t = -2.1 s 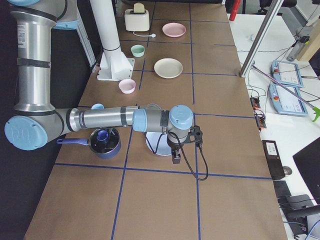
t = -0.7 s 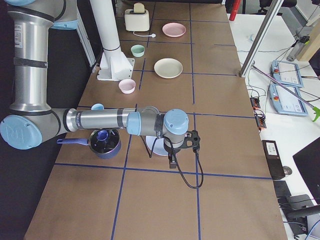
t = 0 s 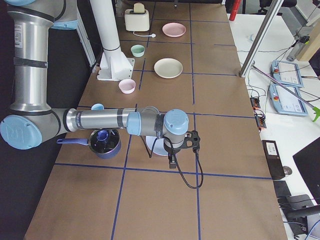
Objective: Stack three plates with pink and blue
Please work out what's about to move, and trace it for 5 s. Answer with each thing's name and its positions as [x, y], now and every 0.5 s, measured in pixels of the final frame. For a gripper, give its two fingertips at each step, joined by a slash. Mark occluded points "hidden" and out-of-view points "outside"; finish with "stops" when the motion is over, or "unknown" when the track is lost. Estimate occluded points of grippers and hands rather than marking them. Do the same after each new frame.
pink plate: [174, 30] [174, 30] [174, 30] [175, 30] [179, 32] [182, 35] [176, 46] [171, 58] [168, 66] stops
robot's left gripper: [176, 7]/[175, 10] [176, 17]/[176, 21] [175, 21]/[175, 25] [175, 25]/[174, 27] [176, 26]/[176, 27] [181, 29]/[181, 29] [170, 51]/[170, 51] [167, 57]/[167, 57] [165, 58]/[166, 58] [169, 51]/[169, 52] [171, 46]/[172, 46]
robot's right gripper: [171, 146]/[172, 164] [171, 146]/[172, 164] [170, 147]/[171, 164] [170, 146]/[171, 164] [170, 146]/[172, 163] [170, 143]/[172, 160] [172, 141]/[175, 158] [172, 141]/[175, 157] [171, 141]/[174, 158] [171, 142]/[174, 159] [171, 145]/[172, 161]

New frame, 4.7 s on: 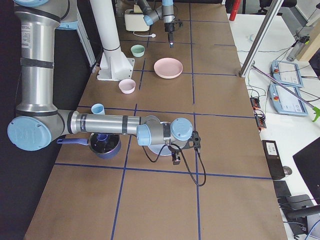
light blue plate: [165, 139] [165, 139] [165, 139] [165, 139] [167, 129] [172, 113] [174, 95] [171, 76] [168, 62] [168, 64] [168, 66]
robot's left gripper: [170, 47]/[171, 48] [171, 45]/[172, 46] [171, 45]/[172, 46] [171, 44]/[172, 45] [173, 36]/[174, 37] [173, 29]/[175, 30] [173, 25]/[175, 26] stops
robot's right gripper: [172, 143]/[174, 160] [168, 148]/[170, 164] [165, 150]/[167, 165] [164, 150]/[165, 161] [164, 152]/[164, 158] [166, 147]/[166, 148] [175, 102]/[175, 103] [169, 76]/[169, 76] [163, 71]/[163, 71] [164, 72]/[163, 73] [164, 73]/[164, 74]

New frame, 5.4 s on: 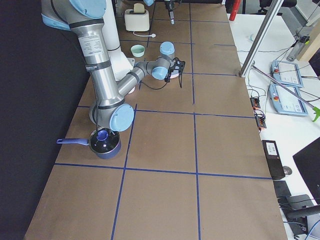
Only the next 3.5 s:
robot's left gripper: [171, 22]/[172, 24] [174, 10]/[172, 13] outside/[174, 1] outside outside stops
robot's right gripper: [172, 73]/[169, 82] [182, 93]/[180, 106] [181, 120]/[183, 135] [175, 138]/[179, 155] [172, 147]/[176, 164] [171, 148]/[174, 165] stops

